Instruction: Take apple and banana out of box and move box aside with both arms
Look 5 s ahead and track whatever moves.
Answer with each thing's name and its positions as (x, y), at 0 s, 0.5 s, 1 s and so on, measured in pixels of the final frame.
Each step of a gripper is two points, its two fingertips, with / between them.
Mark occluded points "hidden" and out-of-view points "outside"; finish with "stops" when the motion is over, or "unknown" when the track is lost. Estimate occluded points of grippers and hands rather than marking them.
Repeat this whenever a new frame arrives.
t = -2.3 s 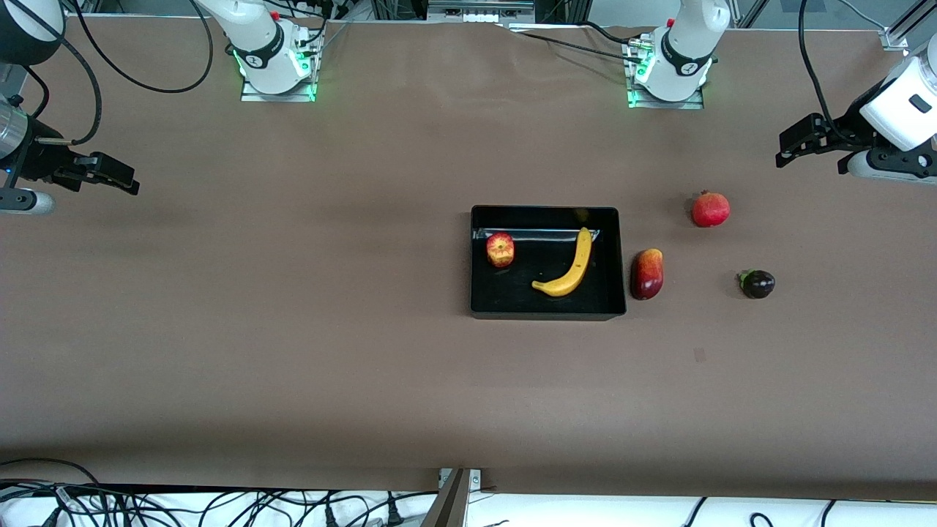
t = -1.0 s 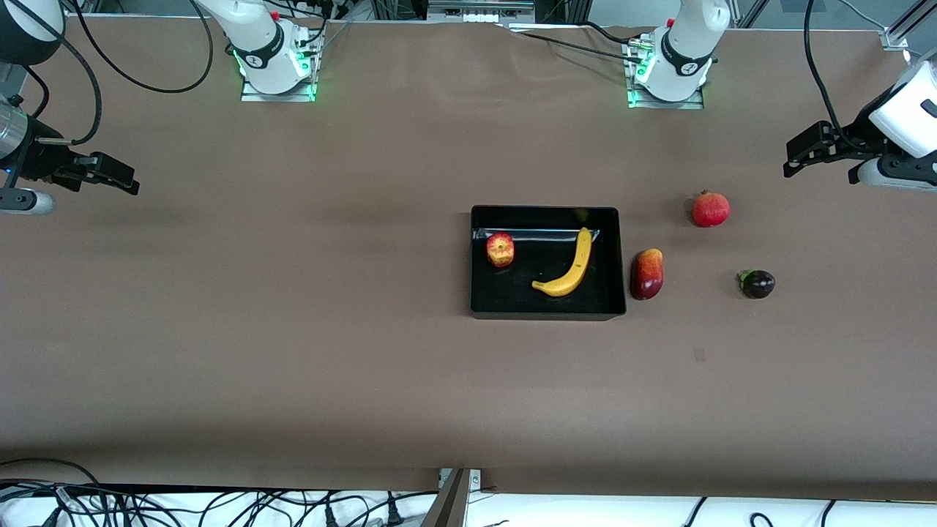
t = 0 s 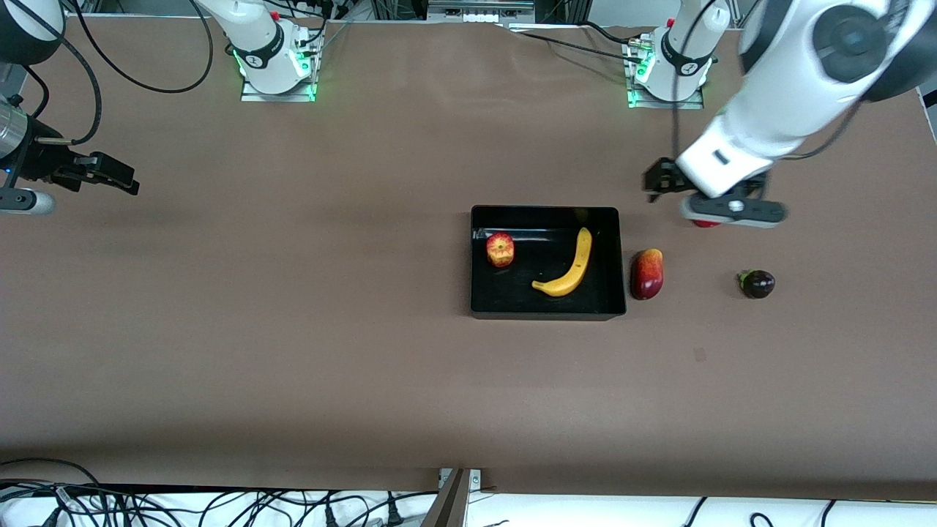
red-yellow apple: (501, 250) (501, 250) (501, 250) (501, 250) (501, 250) hidden (511, 259) (566, 250) (638, 239) (671, 239) (681, 239)
robot's left gripper: (654, 197)/(707, 203) (584, 217)/(631, 225) (511, 234)/(553, 244) (486, 238)/(523, 248) (481, 238)/(518, 248) (487, 243)/(513, 251) (489, 247)/(514, 254) (548, 244)/(577, 255) (645, 217)/(672, 231) (674, 221)/(698, 235) (669, 232)/(693, 246)

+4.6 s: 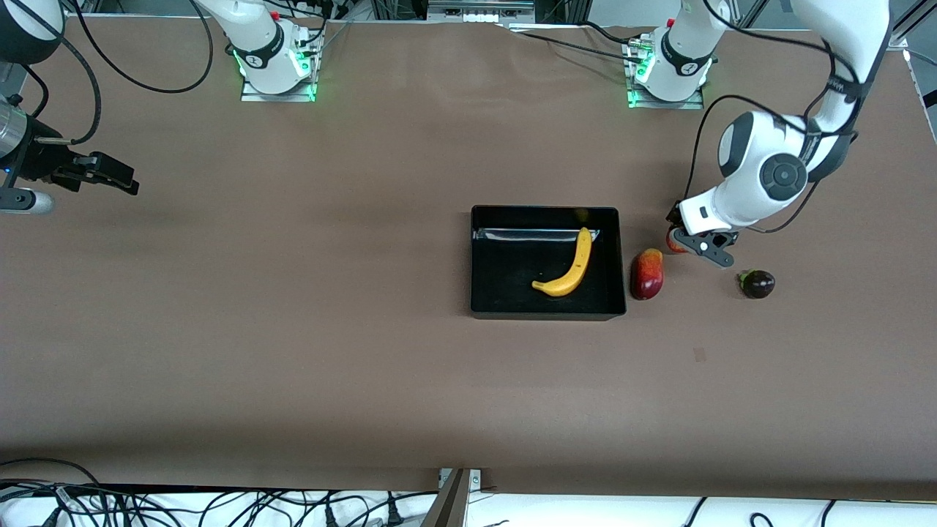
yellow banana: (570, 269) (570, 269) (570, 269) (570, 269) (570, 269) (570, 269) (568, 269) (563, 267) (558, 264) (561, 271) (596, 261)
robot's left gripper: (673, 227)/(697, 240) (668, 231)/(697, 248) (654, 211)/(692, 233) (562, 211)/(600, 231) (559, 231)/(593, 251) (560, 242)/(594, 262) (552, 246)/(583, 268) (550, 248)/(581, 269) (557, 258)/(572, 269) (564, 265)/(576, 273) (600, 248)/(614, 255)

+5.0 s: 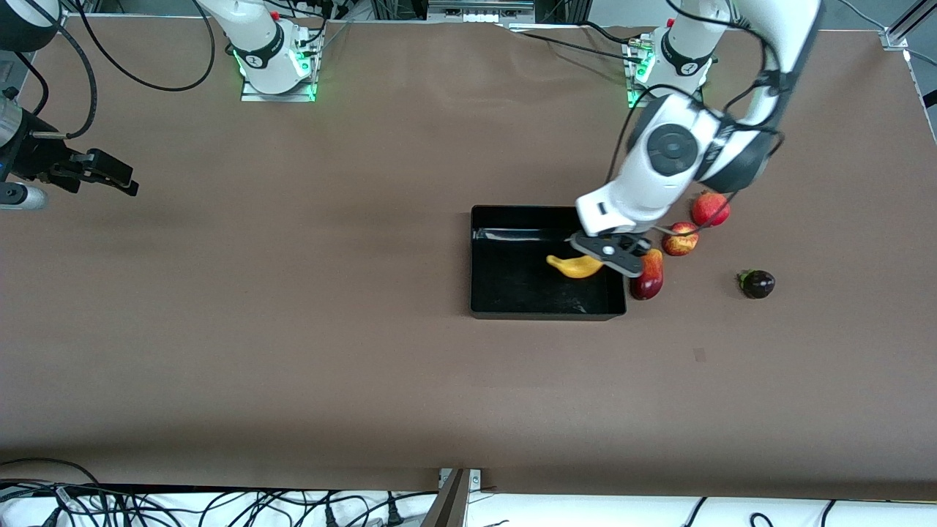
yellow banana: (589, 259) (682, 283) (690, 300) stops
robot's left gripper: (593, 247)/(607, 255) (688, 274)/(701, 284) (691, 296)/(702, 305) (700, 298)/(726, 316) (752, 214)/(803, 236) (796, 139)/(860, 153) (796, 144)/(860, 153) (802, 148)/(867, 157) (801, 158)/(865, 167) stops
robot's right gripper: (80, 187)/(133, 190) (81, 199)/(133, 202) (91, 217)/(142, 220) (89, 216)/(140, 220) (79, 200)/(131, 204) (75, 187)/(127, 191) (72, 187)/(125, 191) (72, 187)/(124, 191) (72, 186)/(125, 191) (72, 186)/(125, 190) (156, 193)/(204, 190)

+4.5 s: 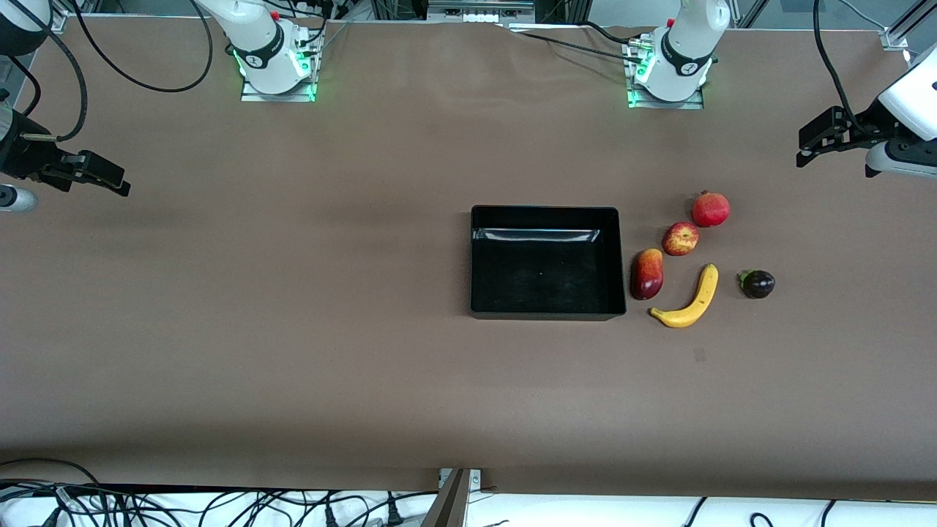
black rectangular box: (548, 262) (548, 262) (548, 262) (548, 262) (548, 262) (516, 266) (426, 277) (337, 288) (276, 268) stops
robot's right gripper: (72, 186)/(125, 190) (153, 193)/(202, 190) (310, 238)/(354, 235) (428, 255)/(468, 253) (464, 251)/(487, 249) (472, 252)/(474, 252) (412, 255)/(413, 255) (259, 269)/(261, 269) (205, 257)/(207, 257) (190, 244)/(212, 244) (118, 226)/(166, 222)

